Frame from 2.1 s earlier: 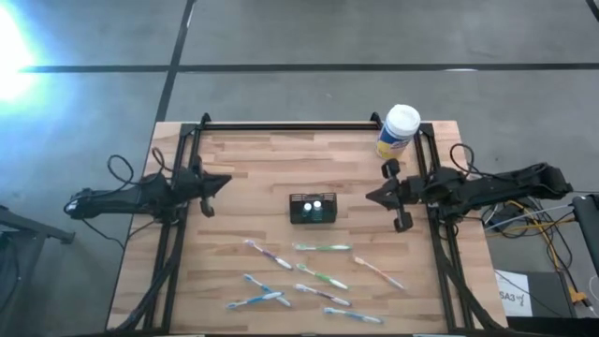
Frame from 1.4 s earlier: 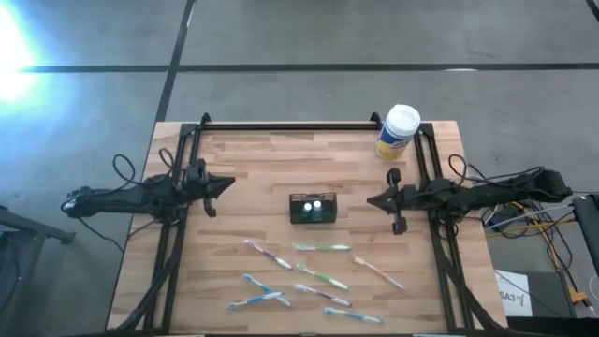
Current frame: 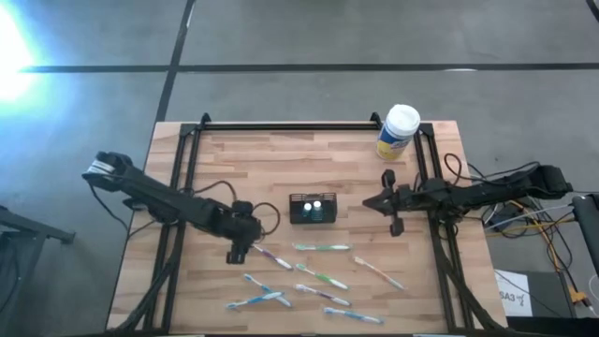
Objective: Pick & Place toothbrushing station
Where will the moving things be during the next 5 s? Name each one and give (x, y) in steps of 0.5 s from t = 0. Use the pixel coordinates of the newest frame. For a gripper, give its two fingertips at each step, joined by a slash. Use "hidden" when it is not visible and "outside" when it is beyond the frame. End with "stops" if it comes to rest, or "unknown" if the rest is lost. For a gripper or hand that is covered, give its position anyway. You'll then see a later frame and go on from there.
purple and white toothbrush: (270, 255) (270, 255) (273, 253) (278, 247) (283, 223) (299, 198) (304, 195) (304, 199) (306, 198) stops
lime green and white toothbrush: (322, 277) (322, 277) (326, 272) (330, 266) stops
robot's left gripper: (255, 230)/(252, 246) (255, 234)/(252, 249) (252, 237)/(250, 246) (249, 231)/(249, 232) (264, 196)/(264, 196) (280, 173)/(280, 173) (286, 172)/(286, 172) stops
robot's right gripper: (362, 203)/(362, 202) (353, 208)/(353, 203) (347, 210)/(346, 205) (342, 209)/(341, 205) (336, 208)/(336, 202) (327, 197)/(327, 183) (313, 190)/(315, 176) (299, 192)/(299, 179) (307, 195)/(304, 183) (300, 194)/(298, 184) (298, 190)/(297, 186)

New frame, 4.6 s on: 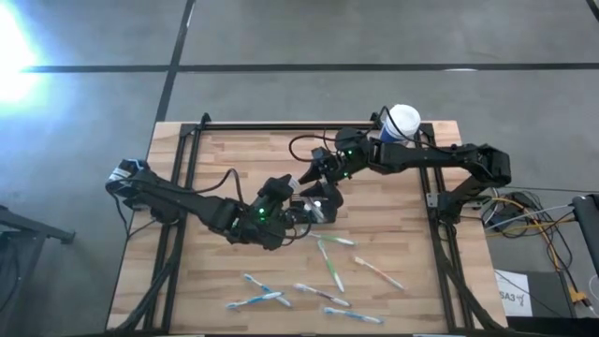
purple and white toothbrush: (307, 198) (310, 197) (312, 195) (334, 189) (343, 180) (338, 181) (334, 187) (330, 192) stops
robot's left gripper: (289, 174)/(289, 174) (289, 174)/(289, 174) (291, 181)/(290, 182) (275, 196)/(273, 205) (269, 234)/(268, 234) (254, 215)/(254, 216) stops
robot's right gripper: (300, 194)/(297, 184) (298, 189)/(297, 187) (301, 189)/(301, 189) (329, 183)/(329, 182) (343, 174)/(343, 173) (337, 171)/(337, 171) (334, 183)/(334, 182) (328, 186)/(328, 186) (330, 188)/(330, 188) (324, 191)/(324, 188) (329, 188)/(330, 177)

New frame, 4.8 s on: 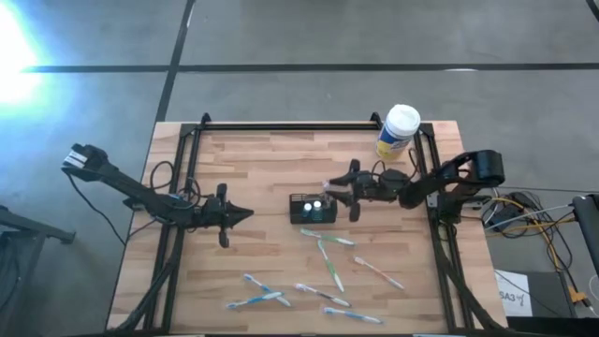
purple and white toothbrush: (323, 295) (323, 295) (323, 295) (323, 295) (323, 295) (323, 295) (325, 296) hidden (308, 264) (310, 242) (308, 235)
lime green and white toothbrush: (330, 266) (330, 266) (330, 266) (330, 266) (330, 266) (330, 266) (330, 266) (325, 245) stops
robot's left gripper: (253, 212)/(253, 213) (253, 212)/(253, 213) (252, 215)/(252, 215) (251, 218)/(251, 219) (251, 218)/(251, 219) (251, 218)/(251, 219) (251, 218)/(251, 219) (251, 219)/(251, 220) (254, 225)/(254, 227) (278, 224)/(276, 242) (296, 222)/(294, 241)
robot's right gripper: (325, 191)/(326, 182) (343, 193)/(341, 182) (353, 225)/(353, 225) (329, 254)/(329, 254) (319, 277)/(319, 272) (312, 294)/(312, 280) (315, 293)/(315, 282) (303, 277)/(303, 276) (299, 271)/(299, 271) (307, 233)/(307, 233) (305, 230)/(305, 230)

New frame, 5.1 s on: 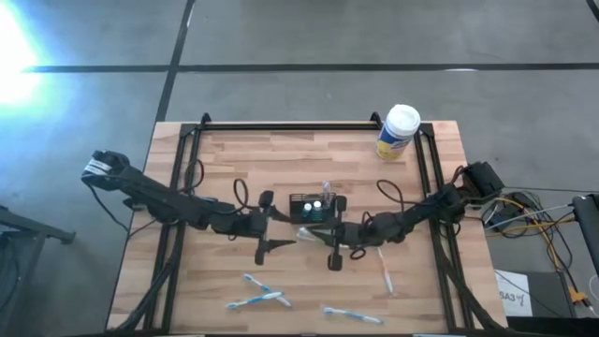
purple and white toothbrush: (307, 233) (303, 233) (300, 234) (291, 217) (289, 192) (296, 195) (299, 197) (298, 199) stops
robot's left gripper: (298, 221)/(297, 240) (310, 223)/(309, 238) (306, 234)/(305, 236) (287, 204)/(287, 206) (289, 187)/(289, 189) (299, 190)/(299, 192) (301, 193)/(302, 195) (300, 189)/(301, 200) (279, 185)/(277, 201) (247, 196)/(247, 200) (245, 203)/(245, 203)
robot's right gripper: (305, 229)/(305, 229) (305, 228)/(305, 228) (304, 231)/(304, 229) (326, 232)/(326, 223) (342, 224)/(342, 221) stops

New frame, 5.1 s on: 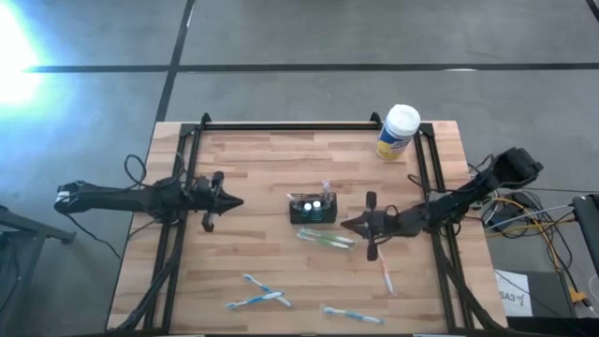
mint green and white toothbrush: (328, 237) (328, 237) (328, 237) (326, 235) (323, 233) (317, 230) (309, 224) (301, 218) (298, 211) stops
robot's left gripper: (245, 204)/(245, 204) (244, 204)/(244, 205) (245, 204)/(245, 205) (245, 203)/(245, 204) (245, 204)/(244, 205) (245, 205)/(244, 207) (268, 218)/(266, 227) (292, 207)/(293, 223) (300, 199)/(303, 213) (299, 199)/(302, 210) (302, 206)/(302, 208)
robot's right gripper: (340, 224)/(340, 224) (351, 231)/(351, 231) (350, 242)/(351, 237) (345, 245)/(347, 237) (346, 245)/(346, 244) (340, 239)/(340, 239) (325, 234)/(325, 234) (315, 218)/(315, 218) stops

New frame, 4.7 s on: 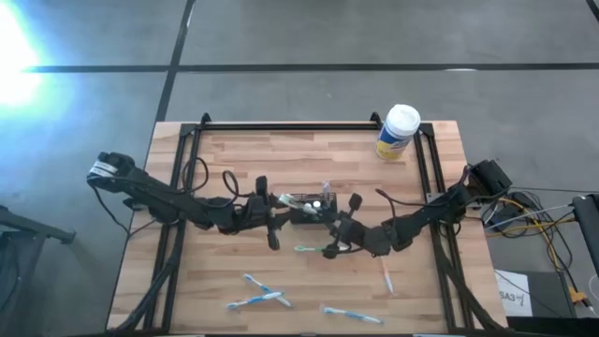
mint green and white toothbrush: (300, 207) (298, 210) (278, 213) (283, 210) (287, 206) (291, 204) (293, 205) stops
robot's left gripper: (301, 202)/(302, 208) (297, 208)/(298, 210) (281, 212)/(281, 214) (289, 210)/(289, 212) (292, 204)/(292, 206) (292, 205)/(292, 207) (297, 208)/(297, 209) (297, 206)/(299, 216) (280, 214)/(278, 234) (244, 214)/(244, 214) (241, 228)/(241, 228)
robot's right gripper: (316, 213)/(316, 212) (314, 218)/(316, 214) (316, 220)/(319, 212) (328, 227)/(328, 226) (331, 226)/(331, 226) (331, 226)/(331, 226) (331, 226)/(331, 226) (331, 226)/(331, 226) (331, 227)/(331, 226) (331, 226)/(331, 226) (324, 241)/(324, 241)

